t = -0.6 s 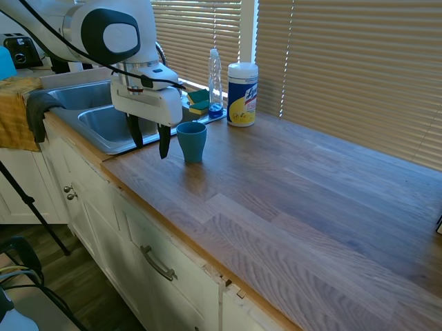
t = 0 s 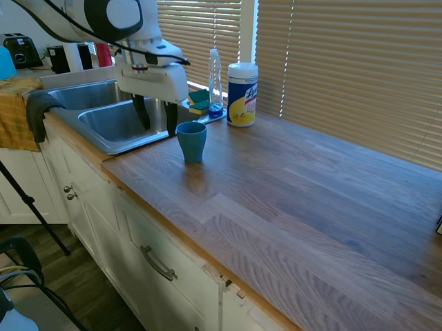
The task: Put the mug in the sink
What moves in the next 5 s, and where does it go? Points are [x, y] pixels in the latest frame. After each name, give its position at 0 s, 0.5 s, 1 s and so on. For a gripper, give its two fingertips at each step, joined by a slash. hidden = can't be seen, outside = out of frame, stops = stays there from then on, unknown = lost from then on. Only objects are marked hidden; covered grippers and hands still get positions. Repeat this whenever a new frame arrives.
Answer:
teal mug: [192, 141] [192, 141] [192, 141] [192, 141] [189, 141] [185, 134] [174, 109] [160, 98] [164, 118] [167, 130] hidden
gripper: [174, 126]/[152, 120] [186, 119]/[166, 114] [190, 144]/[171, 138] [189, 146]/[173, 140] [185, 146]/[176, 143] [182, 141]/[180, 141] [168, 107]/[168, 107] [154, 100]/[154, 100] [159, 125]/[159, 125] [163, 144]/[163, 144] [160, 151]/[160, 151]

